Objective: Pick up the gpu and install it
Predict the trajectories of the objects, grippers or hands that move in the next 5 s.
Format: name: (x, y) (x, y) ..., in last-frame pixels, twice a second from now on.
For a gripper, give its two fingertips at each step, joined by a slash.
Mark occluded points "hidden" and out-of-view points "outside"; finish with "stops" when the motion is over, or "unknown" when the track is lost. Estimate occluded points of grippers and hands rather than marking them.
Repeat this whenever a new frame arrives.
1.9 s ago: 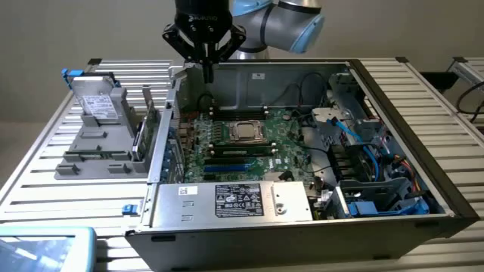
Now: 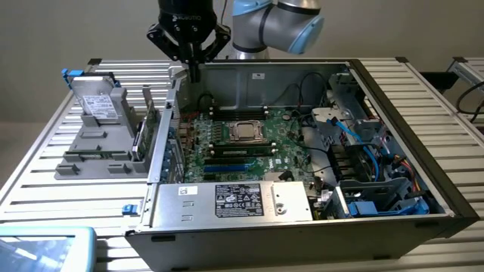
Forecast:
gripper: (196, 78)/(195, 78) (184, 78)/(183, 78) (171, 78)/(170, 78) (158, 78)/(157, 78) (148, 79)/(147, 79) (141, 80)/(140, 80) (137, 83)/(136, 83) (133, 83)/(132, 83) stops

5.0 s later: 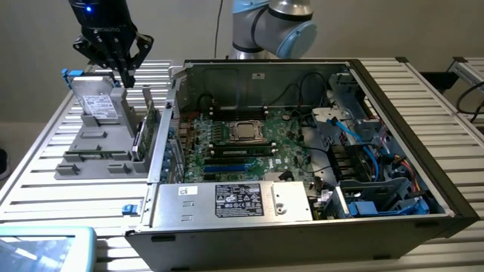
gripper: (130, 83)/(129, 83) (130, 83)/(129, 83) (130, 83)/(129, 83) (133, 84)/(126, 83) (136, 84)/(120, 84) (136, 88)/(118, 88) (136, 92)/(119, 92) (136, 96)/(119, 96) (137, 98)/(120, 98) (137, 101)/(120, 100) (138, 106)/(121, 106)

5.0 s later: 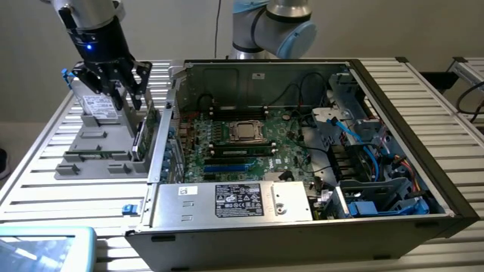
gripper: (138, 106)/(121, 106) (138, 110)/(122, 110) (140, 113)/(123, 113) (142, 116)/(125, 116) (143, 119)/(127, 119) (145, 122)/(129, 122) (146, 125)/(130, 125) (147, 128)/(131, 128) (148, 131)/(133, 131) stops

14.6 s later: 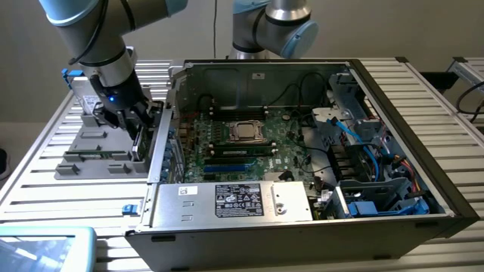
green graphics card: (145, 131) (145, 132) (145, 132) (144, 132) (144, 132) (141, 130) (138, 126) (135, 120) (133, 114) (131, 108) (129, 102)
gripper: (149, 135)/(134, 135) (150, 135)/(135, 135) (150, 135)/(135, 135) (146, 135)/(138, 136) (146, 135)/(137, 136) (142, 132)/(134, 132) (140, 125)/(131, 125) (137, 117)/(128, 117) (134, 109)/(125, 109) (131, 101)/(122, 101) (133, 93)/(123, 93)

